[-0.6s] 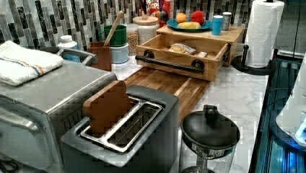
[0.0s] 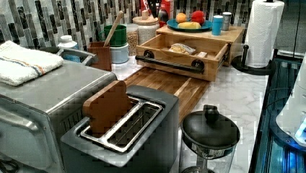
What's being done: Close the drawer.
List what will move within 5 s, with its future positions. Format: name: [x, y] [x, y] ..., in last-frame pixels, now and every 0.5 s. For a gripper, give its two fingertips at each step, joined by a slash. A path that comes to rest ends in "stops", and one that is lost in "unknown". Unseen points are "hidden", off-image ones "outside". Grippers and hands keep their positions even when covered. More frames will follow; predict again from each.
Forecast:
wooden drawer with black handle: [182, 56] [182, 56] [182, 56] [182, 56] [182, 56] [182, 56] [183, 56] [185, 53] [188, 51] [191, 49] [196, 45]
black robot gripper: [150, 16]/[157, 16] [146, 22]/[158, 20] [142, 29]/[158, 25] [146, 46]/[156, 42] [148, 70]/[150, 68] [151, 79]/[153, 78] [159, 79]/[161, 79] [164, 74]/[166, 73] [169, 68]/[170, 67] [174, 62]/[175, 61] [179, 57]/[181, 56]

